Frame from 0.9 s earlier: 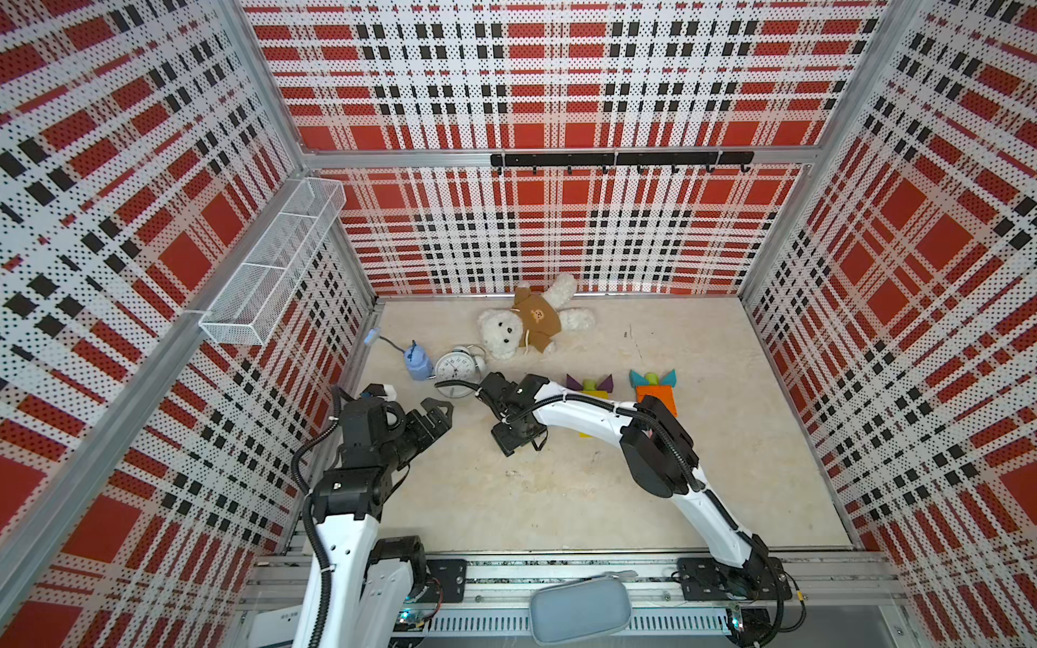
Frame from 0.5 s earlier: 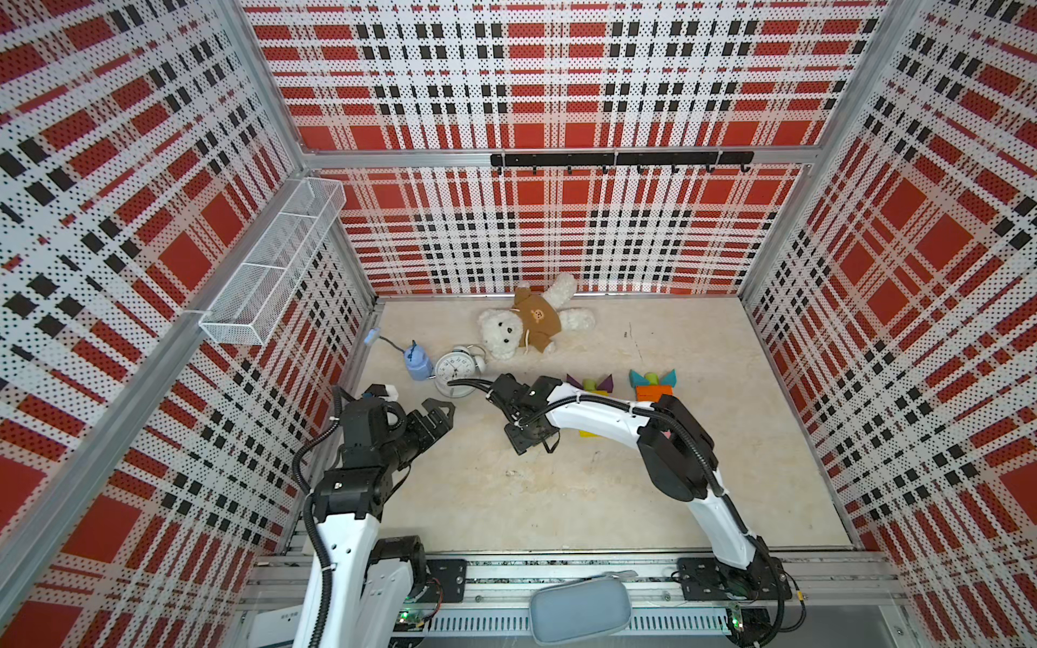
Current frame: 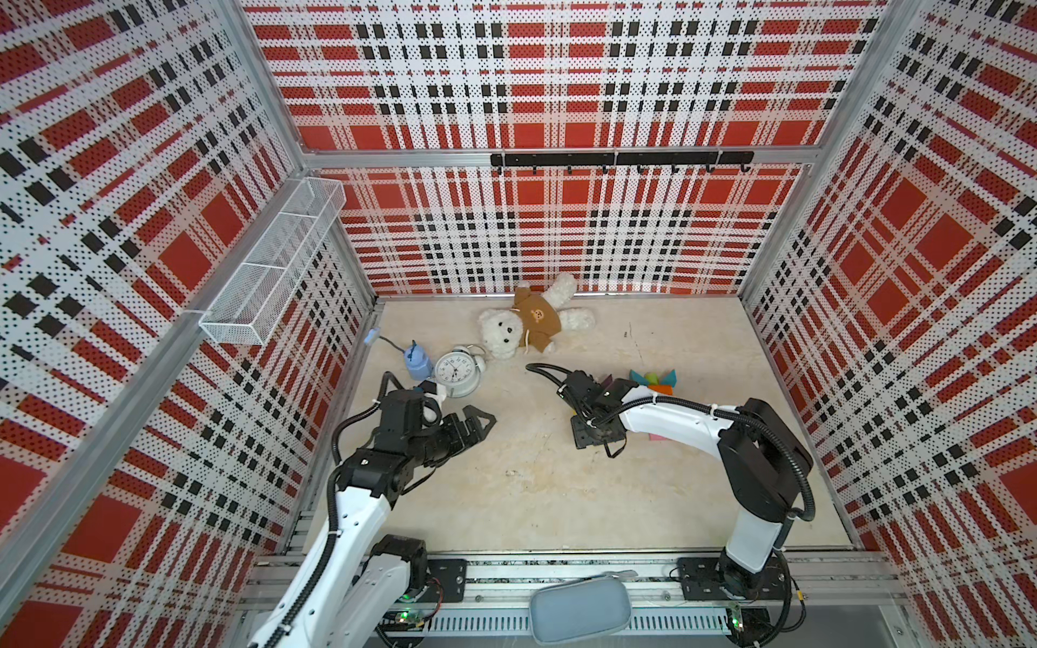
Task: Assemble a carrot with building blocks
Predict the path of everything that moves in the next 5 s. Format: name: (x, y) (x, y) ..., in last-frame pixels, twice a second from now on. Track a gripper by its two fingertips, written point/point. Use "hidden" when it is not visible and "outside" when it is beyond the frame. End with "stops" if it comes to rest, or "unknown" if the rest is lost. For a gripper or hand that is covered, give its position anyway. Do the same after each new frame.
robot's left gripper: (465, 439)/(495, 420) (494, 441)/(526, 427) (492, 440)/(525, 425) (492, 439)/(524, 424) (491, 439)/(524, 424) (491, 439)/(524, 424) (491, 439)/(524, 424) (480, 429)/(514, 416) (435, 394)/(480, 384) (383, 414)/(428, 403) (407, 383)/(448, 378)
robot's right gripper: (581, 438)/(605, 433) (581, 446)/(605, 443) (579, 445)/(604, 445) (581, 445)/(606, 445) (581, 444)/(606, 444) (580, 443)/(605, 443) (577, 441)/(605, 442) (571, 428)/(610, 429) (609, 365)/(654, 359) (678, 385)/(722, 383) (673, 379)/(713, 377)

